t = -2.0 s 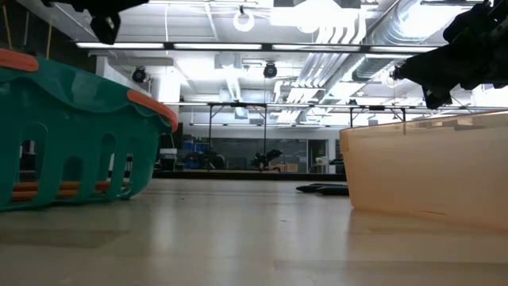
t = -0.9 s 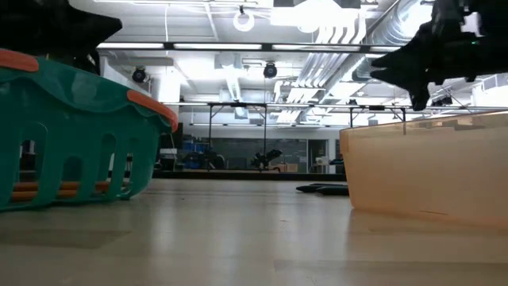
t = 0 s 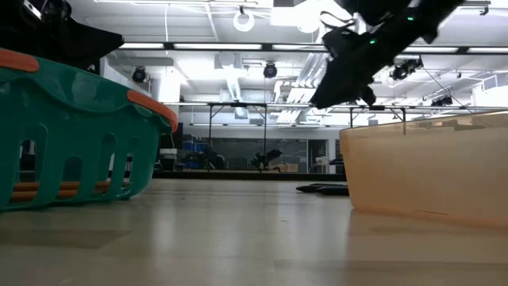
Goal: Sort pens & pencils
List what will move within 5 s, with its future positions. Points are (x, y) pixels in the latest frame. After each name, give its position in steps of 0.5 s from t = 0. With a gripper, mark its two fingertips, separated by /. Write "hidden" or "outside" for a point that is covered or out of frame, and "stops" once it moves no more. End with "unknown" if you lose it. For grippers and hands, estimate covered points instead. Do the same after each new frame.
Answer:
black pen: (340, 188) (340, 188) (340, 188) (340, 188) (340, 188) (340, 188) (340, 188) (340, 188) (337, 188) (317, 161) (328, 115)
robot's right gripper: (309, 102)/(313, 107) (312, 126)/(318, 127) (323, 125)/(331, 127) (320, 122)/(328, 124) (331, 148)/(340, 149) (314, 154)/(325, 158) (323, 181)/(332, 180) (324, 193)/(331, 191) (323, 193)/(324, 193) (307, 170)/(307, 170) (283, 92)/(283, 92)

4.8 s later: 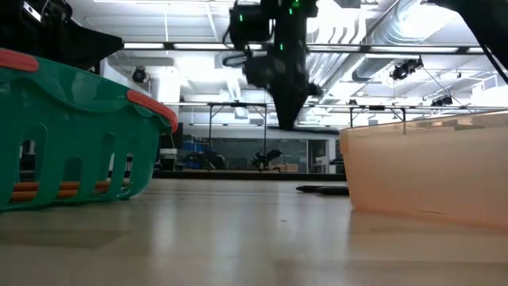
black pen: (306, 130) (361, 93) (405, 63) hidden hidden hidden hidden hidden hidden hidden hidden
robot's right gripper: (284, 129)/(284, 129) (308, 59)/(309, 59) (374, 80)/(374, 80) (459, 115)/(459, 115) (497, 184)/(497, 183) (495, 165)/(490, 159) (368, 113)/(370, 112) (332, 126)/(335, 125) (323, 143)/(327, 142) (363, 166)/(369, 166) (363, 187)/(372, 187)

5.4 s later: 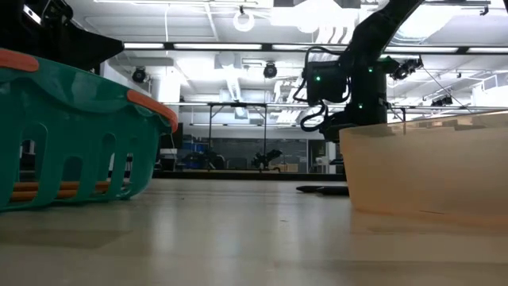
black pen: hidden hidden hidden (356, 79) (422, 74) hidden hidden hidden hidden hidden hidden
robot's right gripper: (363, 194)/(369, 194) (362, 190)/(363, 190) (323, 140)/(323, 140) (327, 85)/(327, 86) (390, 73)/(391, 73) (444, 123)/(445, 123) (473, 189)/(475, 190) (407, 96)/(414, 106) (325, 112)/(332, 117) (324, 171)/(327, 171) (300, 179)/(305, 180)

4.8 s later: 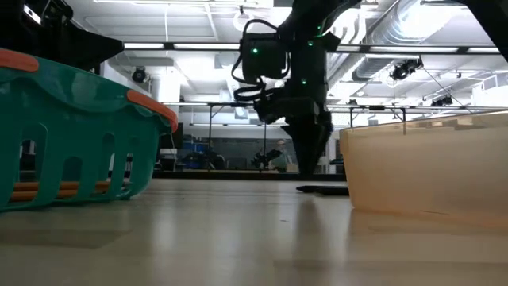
black pen: (334, 190) (334, 190) (335, 189) (351, 148) (371, 96) (391, 45) (415, 32) (446, 18) hidden hidden hidden
robot's right gripper: (303, 174)/(307, 174) (306, 193)/(310, 192) (315, 200)/(315, 199) (316, 160)/(316, 160) (316, 90)/(316, 91) (334, 61)/(334, 61) (348, 44)/(348, 45) (361, 25)/(361, 26) (426, 53)/(426, 53) (491, 173)/(491, 172) (456, 155)/(456, 146)

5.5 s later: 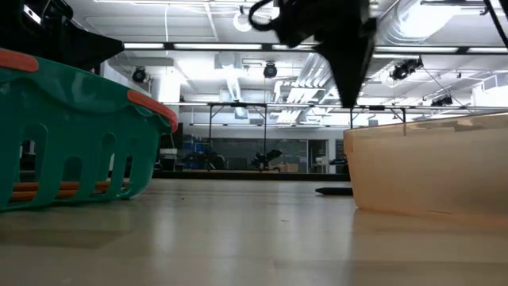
black pen: (357, 192) (357, 192) (357, 192) (357, 192) (343, 176) (328, 89) (325, 31) hidden hidden hidden hidden
translucent orange bin: (440, 168) (440, 168) (440, 168) (441, 168) (454, 168) stops
robot's right gripper: (349, 107)/(353, 106) (335, 156)/(340, 155) (338, 193)/(339, 191) (335, 200)/(335, 199) (319, 177)/(319, 177) (294, 89)/(294, 89) (293, 16)/(293, 17) outside outside outside outside

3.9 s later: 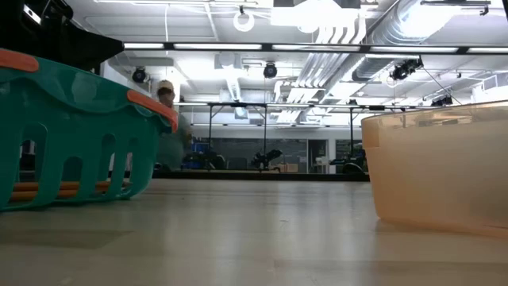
robot's right gripper: outside outside outside outside outside (418, 51)/(420, 66) (370, 36)/(369, 39) (379, 29)/(379, 29) (390, 51)/(390, 51) (389, 62)/(389, 62) (388, 76)/(388, 76)

